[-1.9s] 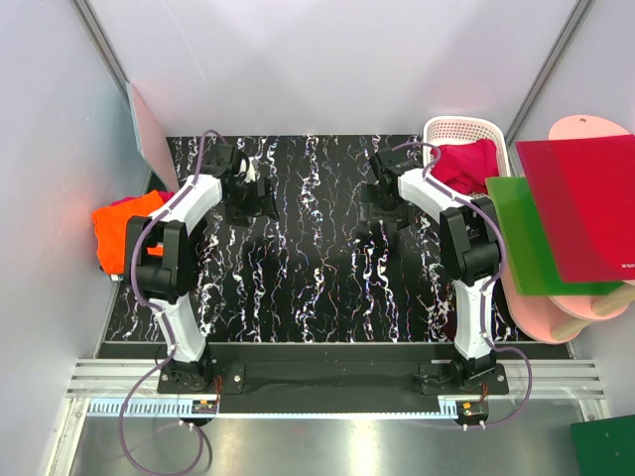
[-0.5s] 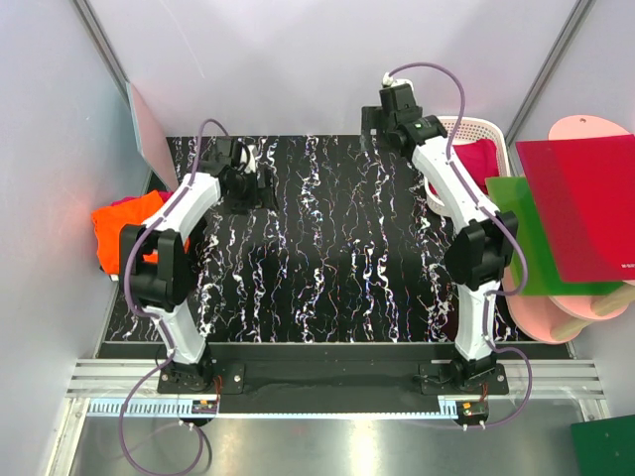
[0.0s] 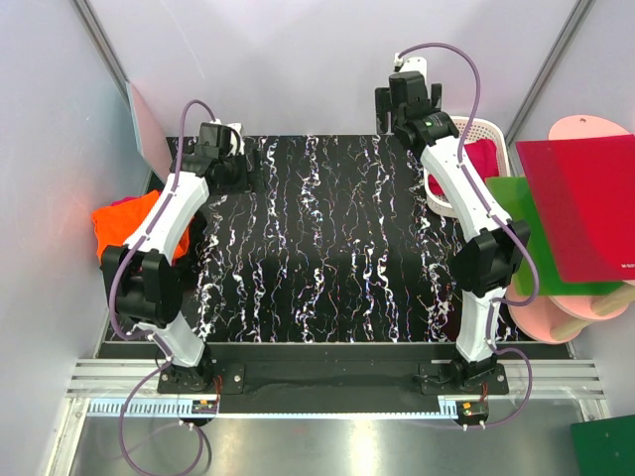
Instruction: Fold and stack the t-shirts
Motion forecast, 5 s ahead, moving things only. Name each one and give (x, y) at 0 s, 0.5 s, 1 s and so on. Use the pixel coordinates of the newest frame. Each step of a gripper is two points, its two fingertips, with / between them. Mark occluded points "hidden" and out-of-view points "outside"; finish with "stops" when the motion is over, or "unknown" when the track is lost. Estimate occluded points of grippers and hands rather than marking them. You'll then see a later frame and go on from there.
crimson t-shirt: (463, 171) (463, 171) (463, 171) (458, 172) (453, 172) (459, 137) (388, 129) (333, 206) stops
white perforated basket: (467, 167) (467, 167) (467, 167) (461, 167) (453, 168) (452, 169) (452, 169) (447, 165) (448, 165) (450, 165) (460, 165)
robot's left gripper: (233, 191)/(265, 188) (231, 191)/(263, 188) (231, 195)/(263, 192) (231, 197)/(263, 195) (231, 201)/(263, 198) (231, 201)/(263, 199) (222, 194)/(254, 188) (209, 182)/(240, 172) (210, 187)/(241, 177) (211, 192)/(242, 182) (212, 193)/(243, 183)
robot's right gripper: (390, 121)/(426, 118) (436, 116)/(469, 120) (431, 154)/(461, 159) (431, 170)/(459, 175) (443, 183)/(443, 183) (457, 129)/(457, 129) (369, 108)/(369, 108) (316, 204)/(316, 204) (314, 214)/(343, 204) (382, 184)/(382, 184) (408, 198)/(408, 198)

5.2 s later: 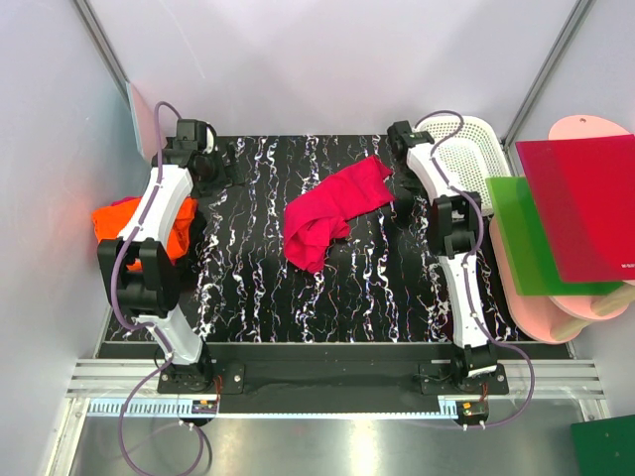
crimson t-shirt: (332, 209) (332, 209) (332, 209) (332, 209) (332, 209) (332, 209) (331, 210) (325, 211) (322, 209) (348, 192) (334, 200)
robot's left gripper: (212, 193)/(243, 183) (213, 196)/(244, 186) (214, 198)/(245, 189) (214, 200)/(245, 191) (215, 203)/(245, 194) (253, 210)/(282, 205) (291, 234)/(293, 233) (282, 226)/(282, 226) (258, 218)/(283, 216) (273, 202)/(300, 200) (297, 223)/(324, 225)
robot's right gripper: (420, 193)/(420, 193) (428, 172)/(428, 172) (430, 166)/(430, 166) (432, 172)/(432, 172) (431, 169)/(431, 169) (386, 156)/(412, 160) (374, 200)/(398, 205) (367, 200)/(384, 205) (373, 194)/(373, 194) (374, 111)/(374, 111) (365, 142)/(365, 142)

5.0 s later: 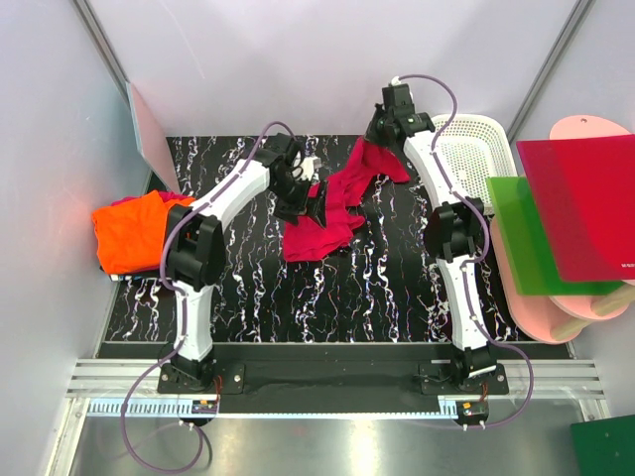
crimson t-shirt: (334, 200) (334, 200) (338, 197) (297, 179) (312, 188) (313, 201) (313, 215) stops
robot's left gripper: (298, 224)/(325, 226) (305, 216)/(328, 216) (315, 199)/(315, 199) (206, 167)/(206, 167) (226, 205)/(226, 205) (220, 206)/(220, 206) (230, 204)/(231, 204) (236, 210)/(240, 210) (237, 211)/(242, 211) (237, 215)/(242, 216) (237, 216)/(242, 216)
robot's right gripper: (365, 139)/(365, 139) (365, 144)/(365, 144) (366, 156)/(366, 156) (373, 143)/(373, 143) (388, 135)/(388, 135) (396, 144)/(396, 144) (383, 185)/(388, 187) (383, 193)/(405, 198) (377, 220)/(390, 225) (375, 213)/(384, 217) (378, 214)/(378, 214)

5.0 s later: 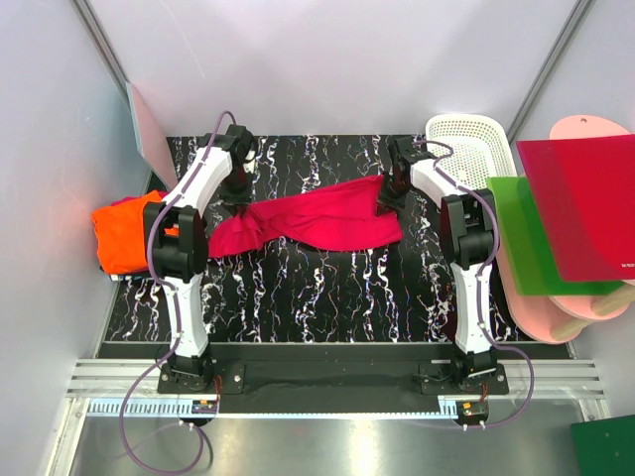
crimson t-shirt: (316, 216) (316, 216) (316, 215) (316, 214) (311, 213) (310, 212) (306, 209) (295, 201) (299, 202) (313, 219) (306, 233)
robot's left gripper: (237, 216)/(242, 216) (236, 217)/(244, 217) (218, 212)/(251, 215) (242, 206)/(242, 206) (213, 182)/(246, 182) (242, 194)/(265, 193) (262, 202)/(262, 202) (224, 151)/(224, 151) (246, 188)/(246, 188) (221, 282)/(256, 276) (226, 252)/(252, 249)
robot's right gripper: (377, 214)/(377, 214) (384, 181)/(384, 181) (385, 167)/(385, 167) (385, 168)/(385, 168) (385, 173)/(385, 173) (385, 178)/(385, 178) (384, 178)/(384, 178) (386, 168)/(386, 168) (394, 150)/(394, 150) stops

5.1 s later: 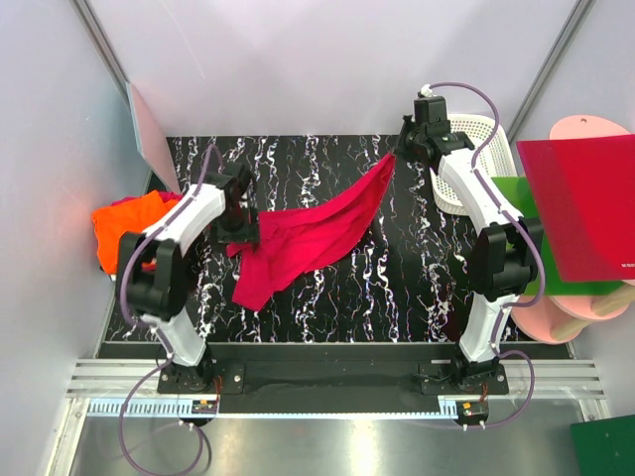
crimson t-shirt: (306, 235) (303, 235) (302, 235) (301, 205) (299, 182) (293, 207) (297, 242) (303, 250) (303, 254) (302, 264) (301, 266)
robot's left gripper: (227, 254)/(252, 251) (227, 240)/(253, 237) (244, 239)/(244, 239) (212, 149)/(212, 149) (172, 146)/(172, 146) (122, 108)/(122, 108) (227, 138)/(227, 138) (230, 169)/(230, 169) (226, 192)/(226, 192) (221, 224)/(221, 224) (200, 255)/(231, 242)
robot's right gripper: (394, 152)/(394, 152) (392, 154)/(392, 154) (389, 155)/(389, 155) (393, 131)/(393, 131) (451, 113)/(451, 113) (479, 135)/(479, 135) (423, 148)/(423, 148) (399, 165)/(399, 165) (405, 170)/(405, 170) (402, 211)/(402, 211) (401, 225)/(401, 225)

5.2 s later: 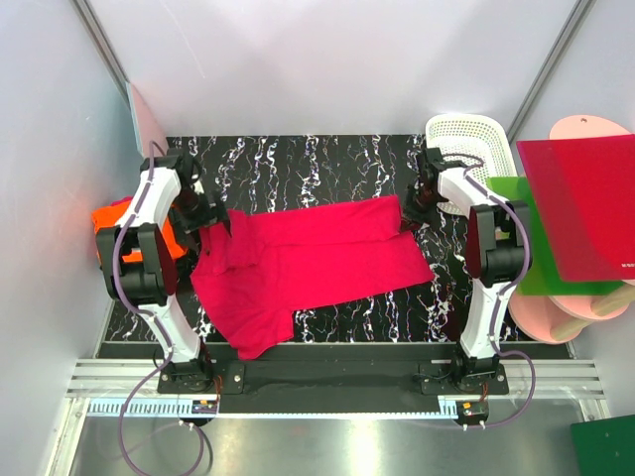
crimson t-shirt: (301, 267) (301, 267) (301, 267) (301, 267) (301, 267) (301, 267) (301, 267) (307, 255) (317, 242) (322, 238) (322, 233)
robot's left gripper: (199, 249)/(230, 235) (204, 246)/(234, 234) (225, 235)/(225, 235) (232, 227)/(232, 227) (239, 220)/(239, 220) (212, 222)/(243, 215) (210, 220)/(242, 213) (212, 214)/(244, 207) (238, 222)/(239, 222) (247, 228)/(247, 228) (229, 193)/(229, 193)
robot's right gripper: (400, 231)/(400, 231) (391, 226)/(413, 234) (392, 207)/(392, 207) (389, 205)/(389, 205) (400, 173)/(400, 173) (389, 183)/(389, 183) (382, 225)/(382, 225) (380, 198)/(380, 198) (397, 189)/(397, 189) (398, 179)/(398, 179) (383, 173)/(403, 181)

